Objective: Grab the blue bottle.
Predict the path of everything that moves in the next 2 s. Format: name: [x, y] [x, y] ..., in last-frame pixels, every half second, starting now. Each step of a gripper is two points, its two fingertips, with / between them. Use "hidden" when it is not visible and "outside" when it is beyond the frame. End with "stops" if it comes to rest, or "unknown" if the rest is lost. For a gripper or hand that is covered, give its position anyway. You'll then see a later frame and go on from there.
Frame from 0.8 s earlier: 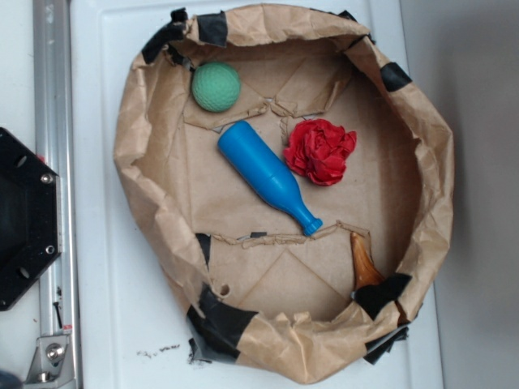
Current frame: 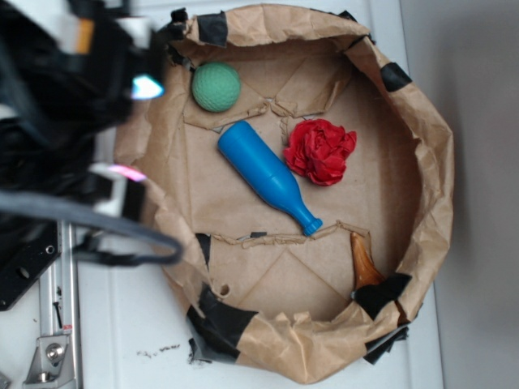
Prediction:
blue plastic bottle: [266, 174] [269, 171] [283, 167] [316, 173] [344, 200]
red crumpled paper: [319, 152] [321, 151] [338, 156] [368, 169] [364, 175]
black robot gripper: [162, 88]/[144, 177] [234, 120]/[207, 168] [287, 138]/[255, 160] [313, 140]/[279, 165] [334, 157]/[294, 188]

